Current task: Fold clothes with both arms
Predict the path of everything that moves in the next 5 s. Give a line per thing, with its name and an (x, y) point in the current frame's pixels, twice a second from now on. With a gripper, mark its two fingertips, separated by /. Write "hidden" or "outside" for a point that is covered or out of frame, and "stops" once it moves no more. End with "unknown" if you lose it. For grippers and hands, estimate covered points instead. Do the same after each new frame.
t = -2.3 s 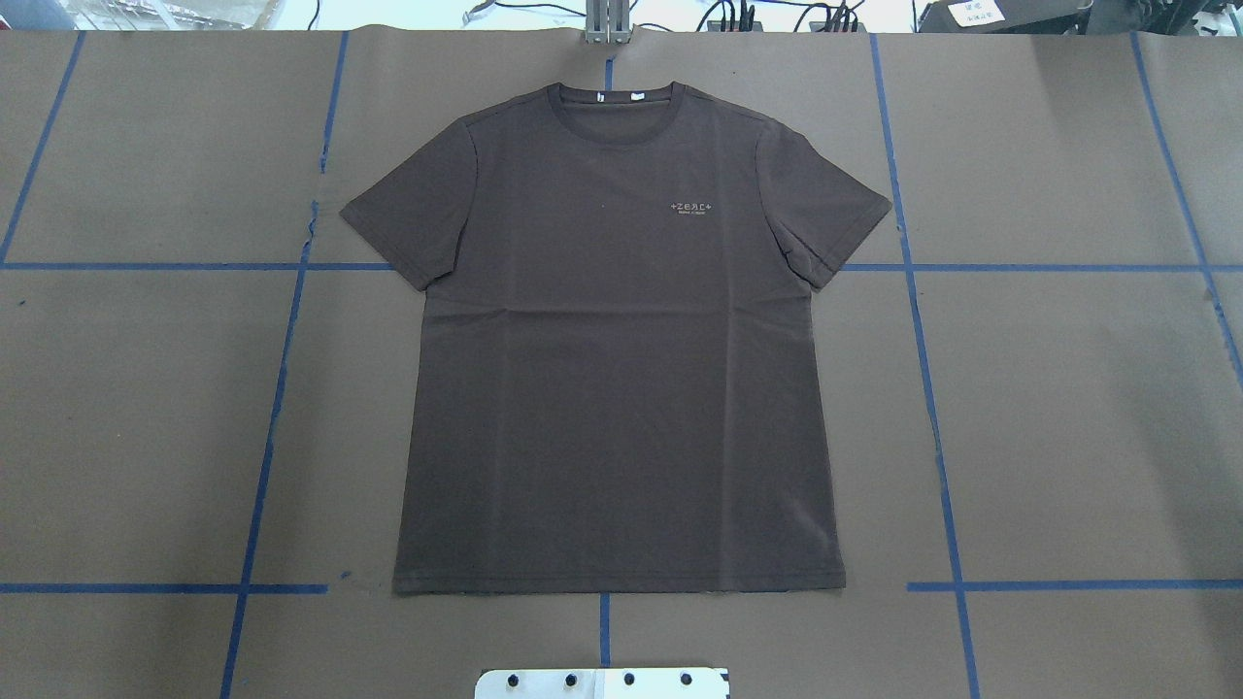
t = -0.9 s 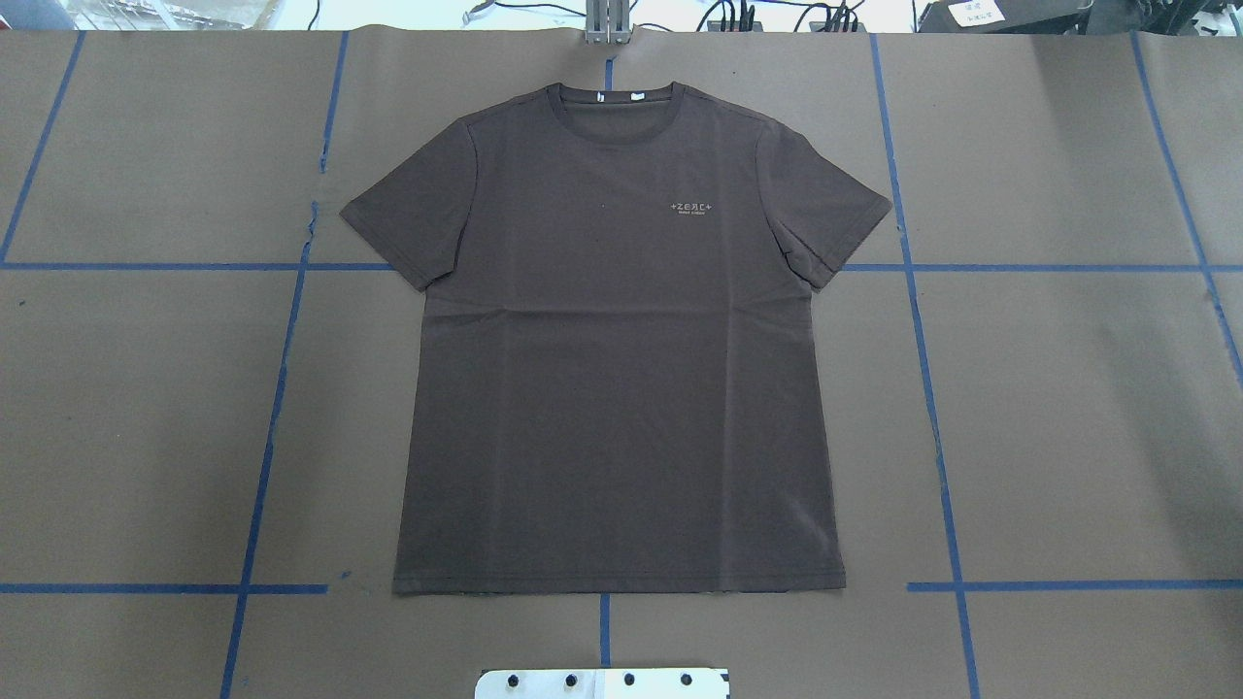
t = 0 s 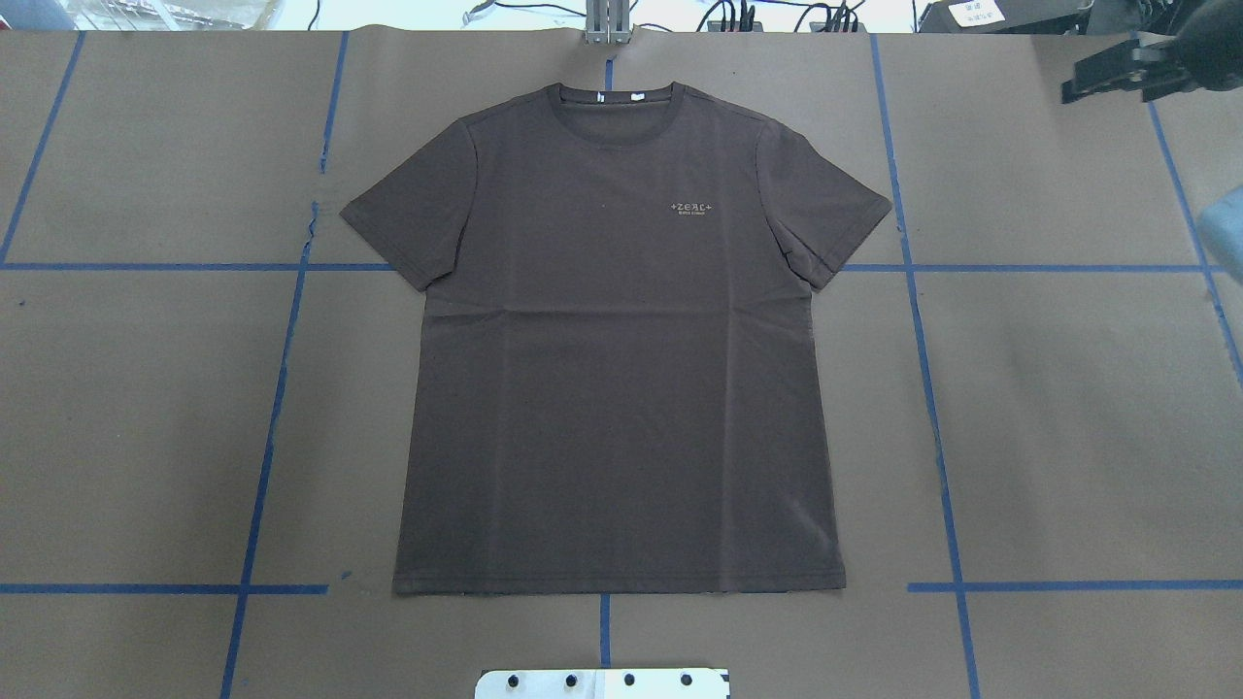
robot's right gripper: (1062, 94)/(1137, 92) (886, 125)/(944, 126) (849, 172)/(898, 172) (855, 188)/(900, 188) (855, 197)/(899, 196) (857, 197)/(889, 198) (846, 182)/(848, 182) (767, 168)/(768, 168) (720, 186)/(732, 188) (700, 168)/(756, 170) (830, 111)/(904, 102)

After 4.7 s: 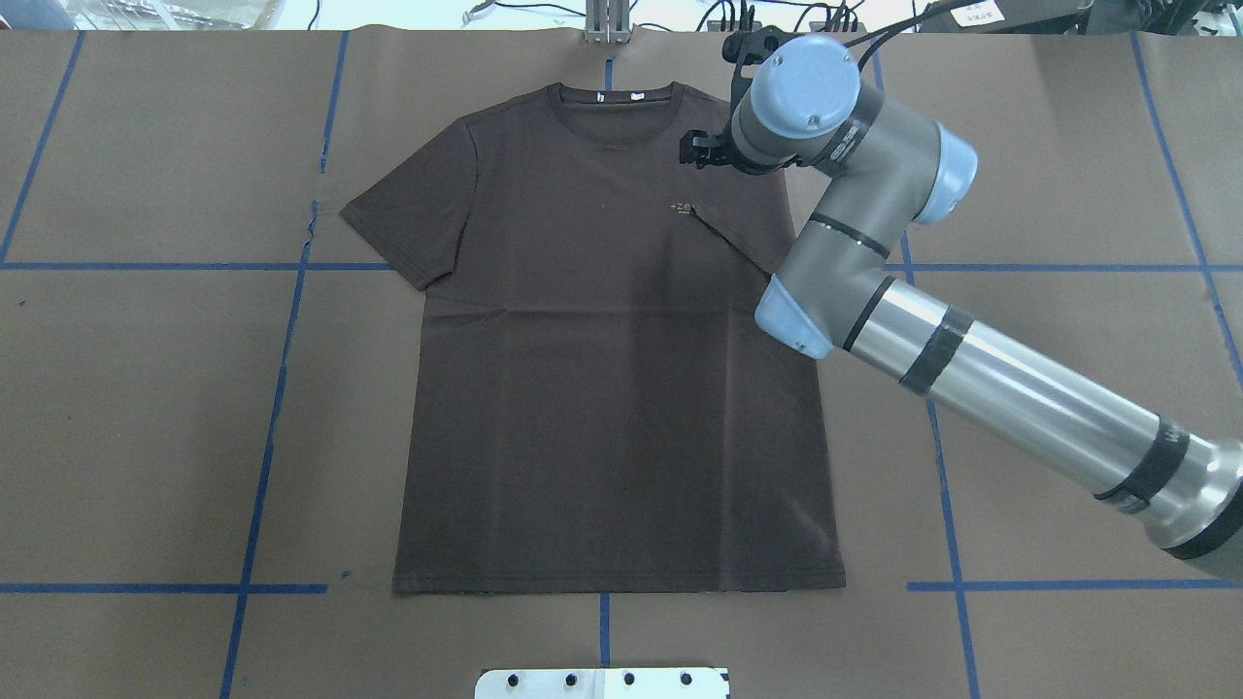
robot's left gripper: outside outside (117, 129)/(183, 143) (243, 154)/(296, 156) (296, 189)/(338, 187) (333, 202)/(373, 200) (337, 205)/(376, 204) (340, 208)/(375, 207) (354, 209)/(368, 209) (384, 197)/(385, 197) (454, 200)/(455, 200)
robot's right gripper: (726, 144)/(797, 143) (920, 97)/(994, 84) (1104, 102)/(1171, 86) (1128, 108)/(1195, 93) stops

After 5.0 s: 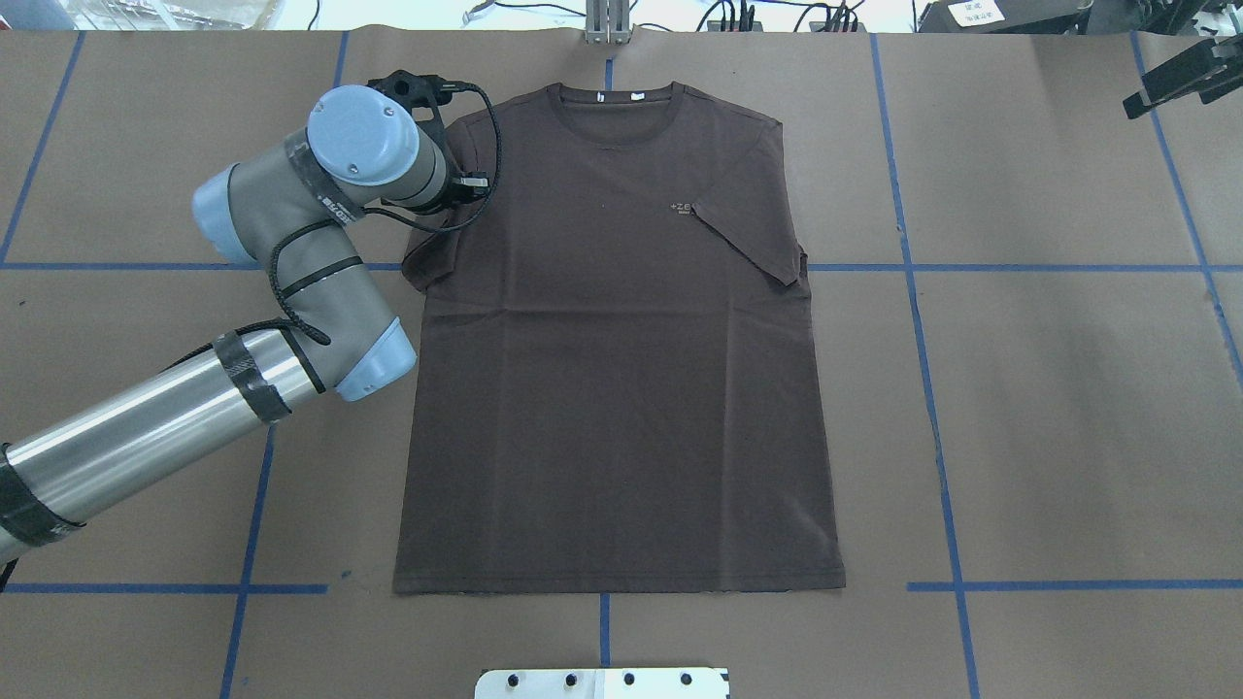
robot's left gripper: (452, 200)/(453, 199) (482, 201)/(483, 201) (493, 195)/(495, 194) (492, 188)/(530, 186) (452, 229)/(523, 228) (419, 342)/(492, 343) (392, 522)/(465, 512) (389, 586)/(428, 576) (391, 591)/(421, 583) (403, 590)/(430, 584) (400, 583)/(429, 577)
robot's right gripper: (1130, 109)/(1198, 95) (1130, 109)/(1198, 94) (1130, 109)/(1198, 95) (1116, 110)/(1185, 97) (967, 178)/(1038, 175) (822, 345)/(901, 356) (788, 468)/(865, 484) (784, 483)/(863, 500) stops

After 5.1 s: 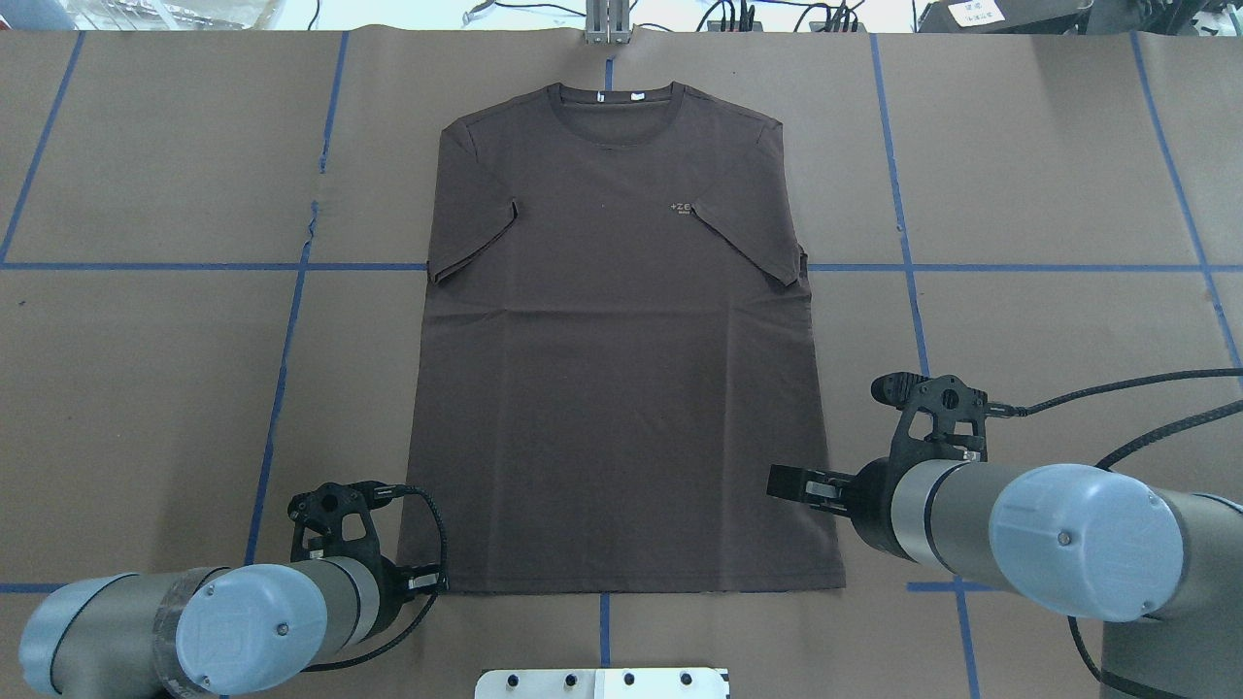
robot's left gripper: (399, 581)/(428, 576) (394, 581)/(425, 575) (390, 581)/(424, 576) (395, 582)/(423, 578) (412, 580)/(413, 579) (416, 574)/(417, 574) (417, 567)/(418, 567) stops
robot's right gripper: (780, 482)/(861, 499) (780, 482)/(861, 499) (780, 482)/(861, 499) (780, 482)/(861, 499) (780, 482)/(861, 499) (785, 485)/(850, 504) (794, 516)/(842, 529) (816, 538)/(865, 550) (820, 565)/(866, 577) (818, 575)/(861, 586) (821, 580)/(851, 587)

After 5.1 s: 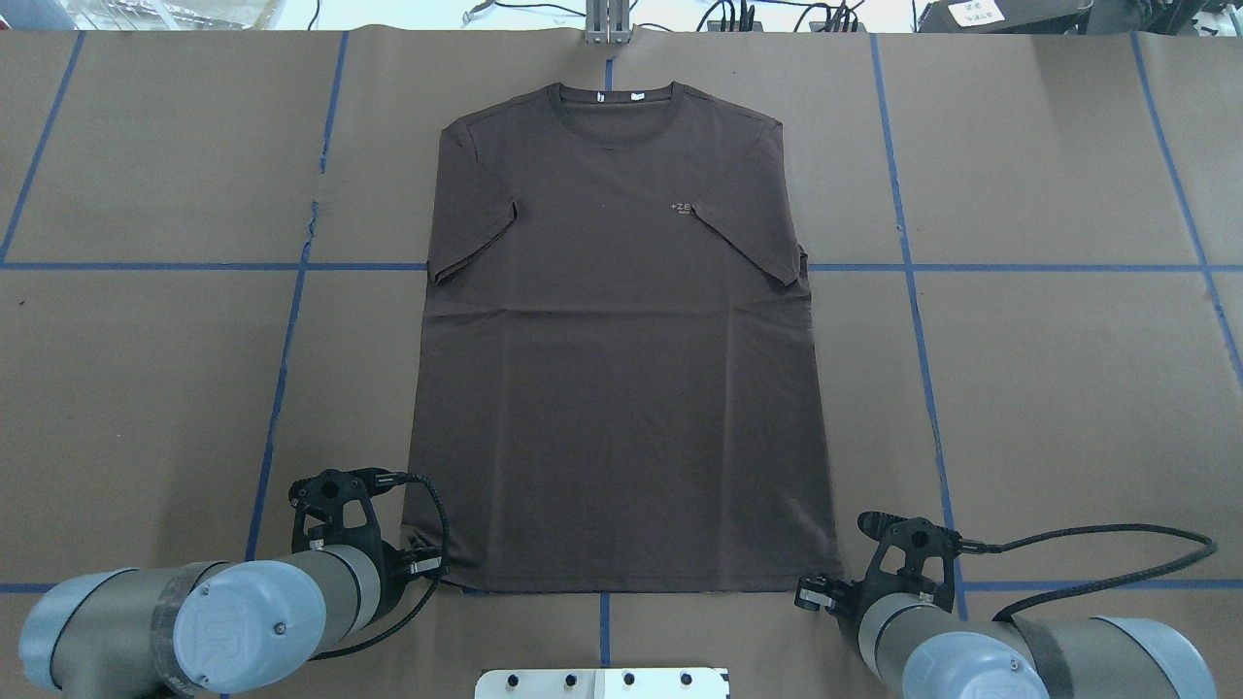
dark brown T-shirt: (618, 348) (618, 348) (618, 348) (614, 371) (609, 383) (604, 381) (598, 347) (599, 328) stops
robot's left gripper: (417, 558)/(417, 558) (417, 557)/(418, 557) (417, 556)/(418, 556) (408, 568)/(409, 568) (341, 625)/(343, 624) (360, 537)/(361, 537) (339, 371)/(340, 371) (381, 281)/(381, 281) (412, 241)/(412, 241) stops
robot's right gripper: (822, 581)/(850, 587) (826, 582)/(845, 587) (832, 583)/(833, 583) (823, 578)/(824, 578) (875, 624)/(877, 625) (862, 540)/(864, 541) (832, 368)/(833, 369) (789, 270)/(790, 270) (791, 220)/(792, 220) stops

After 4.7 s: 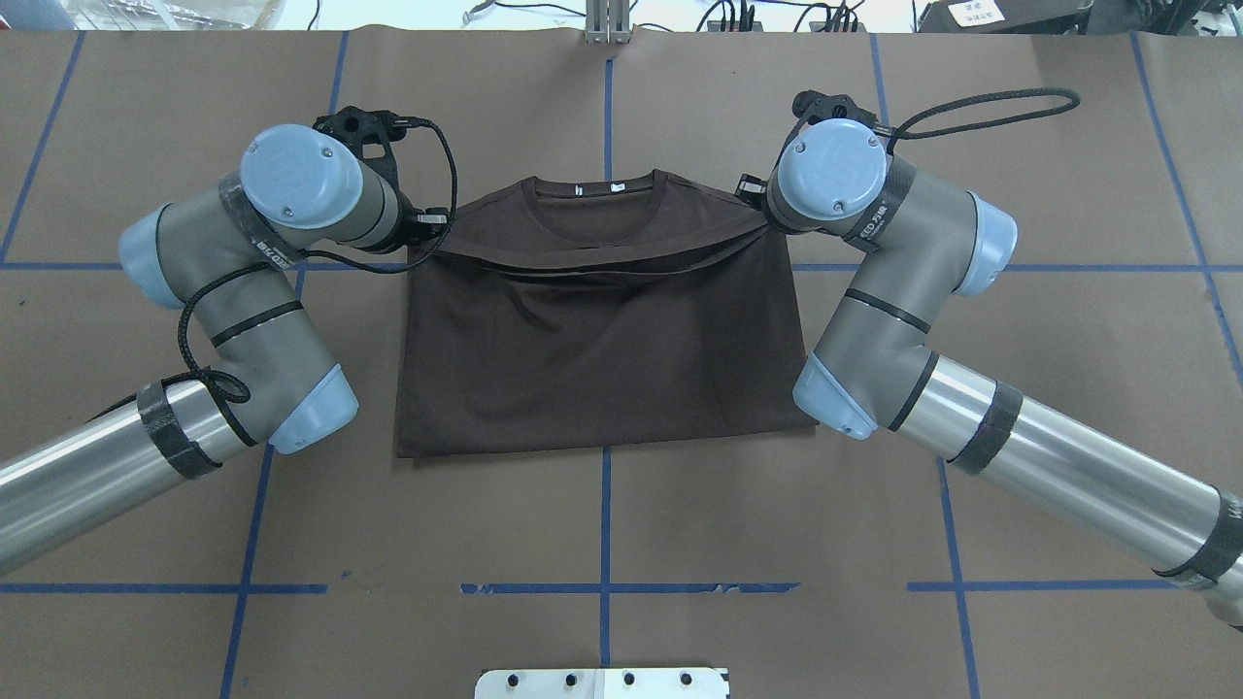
dark brown T-shirt: (602, 320) (602, 318) (602, 317) (602, 317) (602, 317) (602, 317) (602, 317) (593, 312) (555, 293) (519, 267) (498, 241)
robot's left gripper: (413, 237)/(414, 237) (413, 238)/(414, 238) (400, 232)/(414, 232) (335, 259)/(404, 265) (357, 370)/(409, 363) (389, 429)/(430, 421) (408, 448)/(429, 443) (403, 432)/(404, 432) (324, 312)/(326, 311) (326, 163)/(327, 163) (322, 115)/(324, 115)
robot's right gripper: (779, 213)/(780, 213) (785, 219)/(786, 220) (775, 217)/(797, 223) (746, 207)/(815, 217) (745, 206)/(815, 215) (748, 207)/(818, 217) (753, 209)/(822, 220) (754, 210)/(823, 221) (753, 211)/(823, 221) (750, 208)/(819, 219) (730, 217)/(800, 229)

